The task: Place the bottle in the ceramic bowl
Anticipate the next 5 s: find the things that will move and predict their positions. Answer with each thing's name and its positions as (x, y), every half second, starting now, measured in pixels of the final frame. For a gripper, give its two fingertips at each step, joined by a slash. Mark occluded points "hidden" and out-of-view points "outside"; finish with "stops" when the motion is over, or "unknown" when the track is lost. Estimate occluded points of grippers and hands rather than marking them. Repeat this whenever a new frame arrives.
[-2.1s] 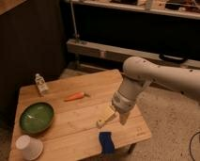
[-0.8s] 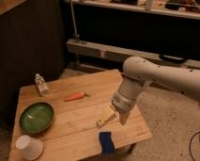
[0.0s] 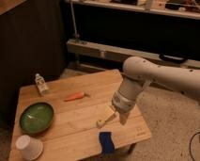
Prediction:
robot's right gripper: (100, 126)/(119, 122) (104, 125)/(124, 120) (109, 123)/(130, 117) (106, 120)/(128, 113) (90, 116)/(113, 109) (90, 116)/(114, 109) (88, 108)/(111, 101) (73, 82)/(95, 75) (54, 71)/(76, 63) (43, 67)/(65, 59) (34, 71)/(54, 63)

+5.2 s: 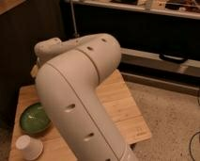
robot's right gripper: (32, 74)/(52, 66) (33, 76)/(52, 71) (32, 76)/(50, 71) (32, 77)/(50, 72) (32, 79)/(50, 74) (30, 83)/(47, 77) (29, 87)/(47, 80) (31, 90)/(48, 83) (34, 90)/(46, 85) (39, 89)/(42, 88) (47, 86)/(50, 86)

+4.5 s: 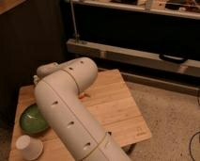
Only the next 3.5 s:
small white-capped plastic bottle: (41, 87) (44, 84) (48, 82) (52, 79) (42, 92) (33, 104) (31, 109) (33, 115)
robot's right gripper: (39, 89)/(42, 88) (47, 86)/(50, 86) (61, 84)/(64, 83) (56, 85)/(59, 83) (47, 100)/(49, 97) (38, 111)/(43, 103) (33, 119)/(44, 101) (30, 120)/(43, 102)

